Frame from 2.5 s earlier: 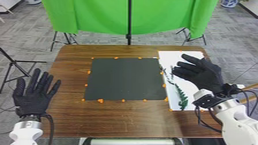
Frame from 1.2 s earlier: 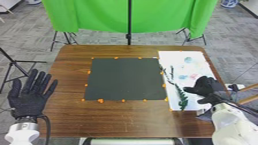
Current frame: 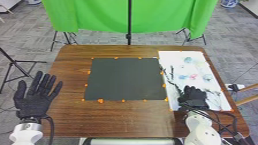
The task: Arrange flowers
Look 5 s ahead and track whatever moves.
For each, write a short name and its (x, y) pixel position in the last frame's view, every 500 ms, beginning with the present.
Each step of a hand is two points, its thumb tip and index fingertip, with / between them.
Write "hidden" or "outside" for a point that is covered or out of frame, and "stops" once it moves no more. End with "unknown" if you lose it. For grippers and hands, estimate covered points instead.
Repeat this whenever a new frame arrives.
green fern sprig: (182, 97) (181, 94) (180, 90) (163, 77) (135, 69) (115, 74) (103, 84) (98, 89) (97, 88) (100, 88) (101, 88)
left hand: (22, 81)/(39, 72) (22, 82)/(39, 72) (21, 82)/(38, 72) (19, 82)/(36, 72) (21, 82)/(38, 73) (25, 81)/(41, 72) (28, 79)/(44, 70) (31, 78)/(47, 69) (31, 78)/(48, 70) (32, 79)/(49, 71) (33, 80)/(50, 72)
right hand: (179, 100)/(186, 88) (179, 96)/(185, 84) (178, 93)/(184, 81) (162, 78)/(166, 65) (134, 68)/(138, 55) (114, 71)/(117, 59) (102, 80)/(103, 68) (96, 86)/(98, 74) (95, 87)/(98, 74) (85, 96)/(91, 82) (85, 98)/(91, 84)

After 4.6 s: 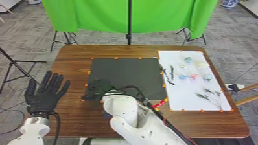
left hand: (32, 79)/(49, 71) (33, 80)/(50, 72) (35, 80)/(51, 73) (35, 81)/(51, 73) (33, 82)/(49, 74) (30, 83)/(47, 75) (28, 84)/(44, 76) (27, 83)/(43, 76) stops
right hand: (83, 98)/(89, 84) (85, 98)/(91, 85) (88, 97)/(93, 84) (87, 97)/(94, 83) (95, 86)/(102, 74) (103, 75)/(110, 65) (112, 64)/(119, 56) (147, 75)/(155, 66) (182, 86)/(191, 76) (210, 95)/(220, 85) (209, 94)/(217, 85)

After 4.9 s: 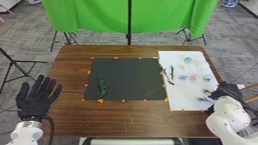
olive branching sprig: (211, 97) (204, 81) (169, 74) (136, 74) (128, 83) (124, 88) (123, 91) (123, 91) (123, 91) (124, 90) (124, 89)
left hand: (25, 83)/(41, 75) (27, 83)/(43, 76) (34, 82)/(50, 75) (46, 80)/(60, 74) (52, 79)/(66, 74) (56, 77)/(70, 73) (54, 79)/(68, 74) (49, 81)/(63, 76) (45, 84)/(59, 78) (47, 84)/(61, 78) (49, 84)/(63, 79)
right hand: (209, 97)/(218, 88) (206, 83)/(213, 75) (171, 76)/(176, 67) (138, 75)/(142, 65) (128, 82)/(132, 73) (121, 85)/(128, 77) (119, 82)/(127, 75) (125, 88)/(131, 77) (133, 101)/(135, 85) (129, 99)/(130, 85) (125, 98)/(125, 85)

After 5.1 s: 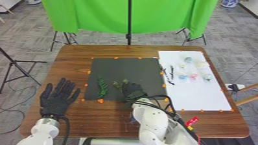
dark forked sprig: (168, 75) (168, 75) (168, 75) (168, 75) (168, 75) (168, 75) (164, 74) (148, 76) (144, 89) (142, 89) (141, 89)
left hand: (50, 84)/(63, 79) (49, 85)/(63, 79) (48, 85)/(62, 79) (48, 86)/(62, 80) (49, 86)/(63, 81) (50, 87)/(64, 81) (51, 88)/(64, 82) (50, 88)/(63, 83) (51, 88)/(64, 82) (53, 88)/(67, 83) (54, 88)/(67, 83)
right hand: (125, 98)/(124, 85) (135, 91)/(136, 78) (150, 81)/(155, 69) (163, 73)/(170, 62) (164, 74)/(170, 63) (165, 75)/(169, 64) (160, 74)/(164, 63) (147, 79)/(149, 66) (142, 90)/(145, 78) (138, 90)/(142, 77) (138, 90)/(144, 76)

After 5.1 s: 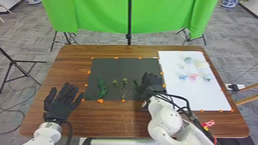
light blue flower: (183, 77) hidden hidden hidden hidden (116, 61) hidden hidden hidden hidden (94, 93)
left hand: (54, 88)/(67, 83) (53, 88)/(67, 83) (53, 88)/(66, 82) (53, 88)/(67, 82) (52, 88)/(66, 82) (49, 88)/(62, 82) (45, 86)/(58, 80) (45, 85)/(58, 79) (46, 84)/(59, 78) (45, 84)/(58, 79) (43, 86)/(56, 81)
right hand: (138, 89)/(144, 75) (170, 70)/(177, 60) (175, 77)/(181, 66) (175, 76)/(180, 65) (158, 70)/(162, 58) (107, 69)/(105, 56) (87, 82)/(82, 70) (88, 85)/(83, 73) (89, 89)/(85, 78) (88, 91)/(86, 78) (94, 87)/(94, 75)

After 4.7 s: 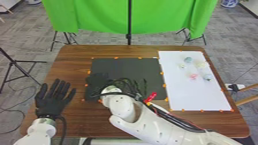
pink flower: (193, 77) (193, 77) hidden hidden hidden (160, 58) (105, 55) hidden hidden hidden hidden
left hand: (45, 84)/(57, 79) (42, 88)/(55, 83) (43, 89)/(56, 83) (44, 90)/(57, 84) (46, 91)/(59, 85) (46, 90)/(60, 84) (46, 86)/(58, 81) (45, 79)/(57, 73) (47, 78)/(59, 73) (48, 78)/(61, 73) (44, 81)/(57, 76)
right hand: (87, 91)/(86, 78) (99, 84)/(99, 74) (164, 61)/(169, 52) (187, 78)/(191, 66) (187, 77)/(191, 65) (158, 62)/(161, 49) (106, 58)/(103, 44) (92, 63)/(88, 53) (94, 64)/(91, 53) (96, 65)/(94, 54) (92, 71)/(90, 61)

